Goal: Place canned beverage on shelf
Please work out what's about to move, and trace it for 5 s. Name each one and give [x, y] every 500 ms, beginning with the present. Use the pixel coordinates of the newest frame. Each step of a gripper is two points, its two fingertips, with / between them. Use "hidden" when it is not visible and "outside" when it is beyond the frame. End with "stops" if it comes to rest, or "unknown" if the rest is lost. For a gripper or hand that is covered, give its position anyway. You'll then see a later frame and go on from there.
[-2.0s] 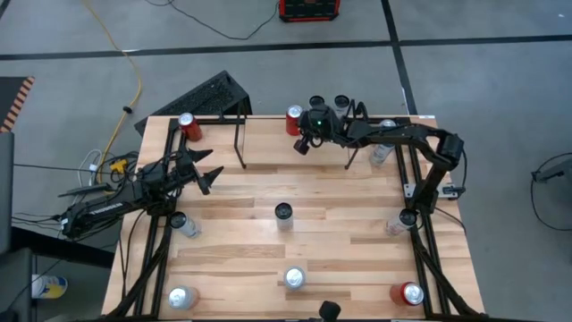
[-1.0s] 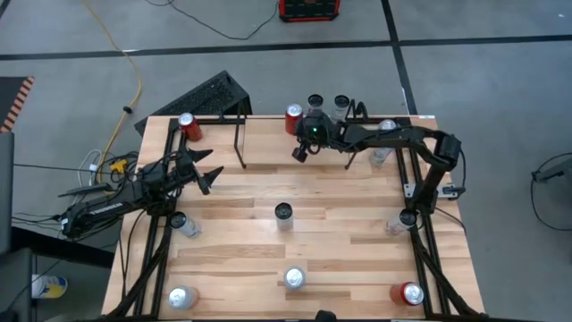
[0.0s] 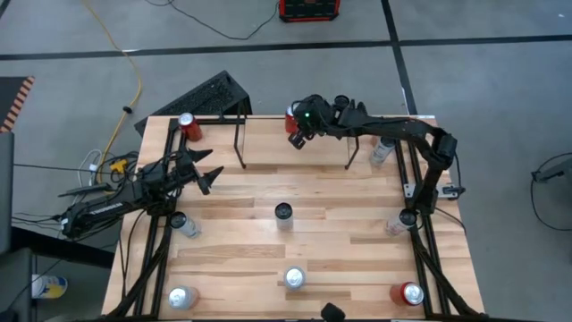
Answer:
robot's left gripper: [213, 151]/[223, 167] [213, 151]/[223, 167] [213, 151]/[223, 167] [213, 151]/[223, 167] [213, 151]/[223, 167] [213, 151]/[223, 167] [213, 151]/[223, 167] [215, 154]/[223, 165] [217, 156]/[218, 166] [238, 191]/[227, 212] [266, 245]/[252, 272]
robot's right gripper: [299, 123]/[299, 123] [300, 119]/[300, 118] [299, 118]/[300, 118] [297, 124]/[297, 123] [298, 127]/[298, 126] [301, 149]/[301, 149] [314, 186]/[314, 185] [321, 198]/[321, 198] [321, 201]/[321, 200] [321, 198]/[321, 197] [328, 199]/[328, 198]

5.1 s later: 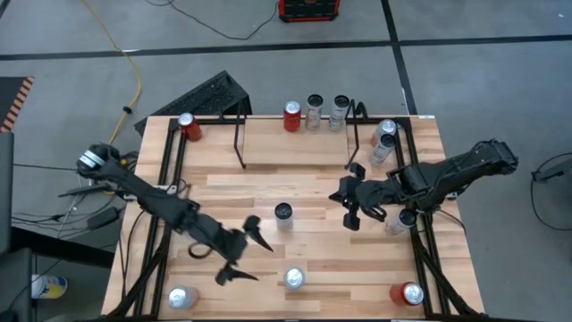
white and pink can: [294, 277] [294, 277] [294, 277] [294, 277] [295, 277] [295, 277] [288, 261] [280, 204] [272, 147] [273, 139] [276, 143]
robot's left gripper: [272, 250]/[259, 277] [299, 265]/[286, 290] [304, 261]/[293, 285] [306, 266]/[293, 290] [306, 268]/[294, 291] [303, 270]/[295, 287] [296, 251]/[285, 271] [279, 154]/[278, 172] [274, 125]/[277, 138] [276, 122]/[281, 134] [281, 131]/[280, 145]
robot's right gripper: [330, 199]/[330, 198] [332, 200]/[333, 199] [333, 203]/[333, 202] [333, 202]/[333, 201] [332, 202]/[332, 201] [332, 201]/[332, 201] [330, 202]/[330, 201] [328, 201]/[328, 200] [322, 189]/[322, 188] [320, 175]/[320, 174] [320, 173]/[320, 172]

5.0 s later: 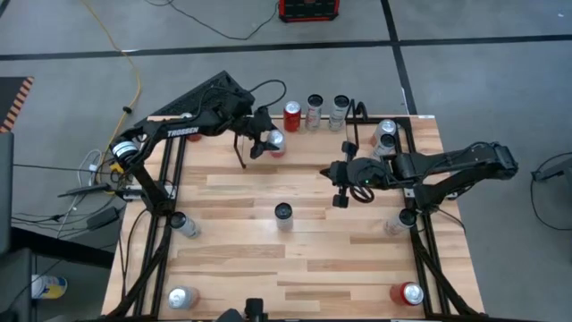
robot's left gripper: [281, 131]/[280, 145] [279, 127]/[279, 145] [264, 107]/[268, 127] [229, 124]/[234, 145] [202, 126]/[208, 144] [208, 139]/[214, 154] [214, 146]/[221, 161] [216, 150]/[223, 164] stops
robot's right gripper: [320, 173]/[320, 172] [320, 168]/[321, 167] [319, 165]/[320, 164] [303, 160]/[303, 159] [283, 143]/[283, 142] [274, 137]/[274, 127] [274, 137]/[272, 121] [274, 138]/[272, 123] [275, 138]/[273, 122] [270, 140]/[273, 125] [262, 138]/[270, 125]

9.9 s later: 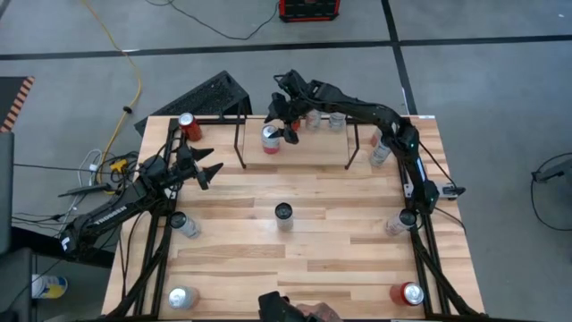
robot's right gripper: [269, 138]/[265, 123] [270, 138]/[266, 123] [268, 142]/[265, 128] [266, 137]/[267, 123] [258, 135]/[264, 122] [254, 131]/[263, 120] [254, 128]/[263, 116] [261, 143]/[265, 129] [267, 155]/[268, 149] [266, 150]/[266, 150] [263, 144]/[263, 144]

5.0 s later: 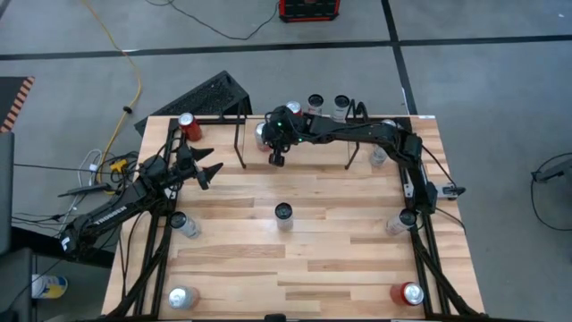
white and pink can: [264, 137] [264, 135] [264, 131] [264, 128] [264, 125] [264, 123] stops
robot's right gripper: [263, 144]/[263, 144] [265, 139]/[265, 139] [266, 135]/[266, 135] [266, 133]/[266, 133] [267, 130]/[267, 130] [267, 127]/[268, 127] [263, 131]/[263, 131] [264, 123]/[264, 123] stops

